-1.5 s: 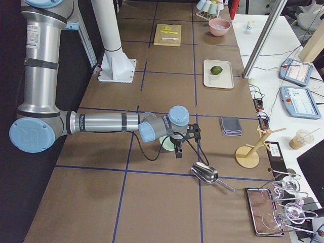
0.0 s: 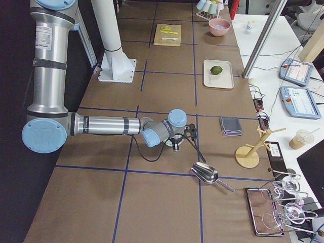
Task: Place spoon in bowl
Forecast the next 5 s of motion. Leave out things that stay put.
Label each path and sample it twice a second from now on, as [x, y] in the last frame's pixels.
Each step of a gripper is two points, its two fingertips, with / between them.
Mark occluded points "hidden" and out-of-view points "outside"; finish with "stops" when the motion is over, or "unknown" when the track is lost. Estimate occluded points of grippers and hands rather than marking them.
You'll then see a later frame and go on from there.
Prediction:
light green bowl: [172, 139] [182, 119] [181, 99] [179, 78] [177, 65] [175, 67] stops
robot's left gripper: outside outside outside outside outside outside outside outside outside/[182, 1] outside/[183, 1] outside/[184, 4]
robot's right gripper: [174, 146]/[174, 147] [181, 126]/[181, 127] [187, 91]/[187, 91] [180, 74]/[180, 75] [174, 70]/[174, 70] [172, 73]/[172, 73] [170, 73]/[170, 74] [175, 66]/[172, 72] [188, 76]/[186, 85] [195, 98]/[197, 110] [187, 131]/[191, 145]

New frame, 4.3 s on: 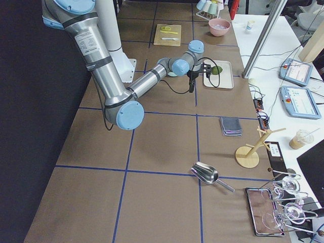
white spoon: [171, 39] [171, 39] [171, 39] [171, 39] [171, 39] [171, 39] [171, 39] [171, 39] [173, 40] [174, 41] [174, 45]
robot's left gripper: outside/[183, 1] outside/[184, 2] [187, 5]/[184, 10] [181, 20]/[179, 25] [174, 30]/[172, 36] [170, 35]/[168, 40] [169, 38]/[168, 42] [169, 39]/[168, 42] [169, 40]/[168, 41] [171, 41]/[170, 42] [172, 45]/[172, 46]
robot's right gripper: [194, 89]/[194, 100] [192, 118]/[195, 131] [177, 143]/[182, 159] [174, 145]/[179, 161] stops

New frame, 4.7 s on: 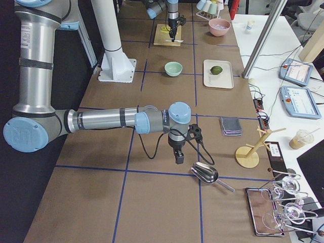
white spoon: [175, 41] [173, 49] [172, 57] [173, 63] [172, 65] [169, 67] stops
robot's left gripper: [173, 42]/[172, 43] [170, 48]/[169, 49] [170, 60]/[170, 61] [172, 65]/[171, 66] [170, 66]/[169, 68] [172, 62]/[168, 68] [177, 53]/[174, 59] [185, 37]/[180, 42] [187, 14]/[183, 18] outside/[179, 3] outside/[174, 1]

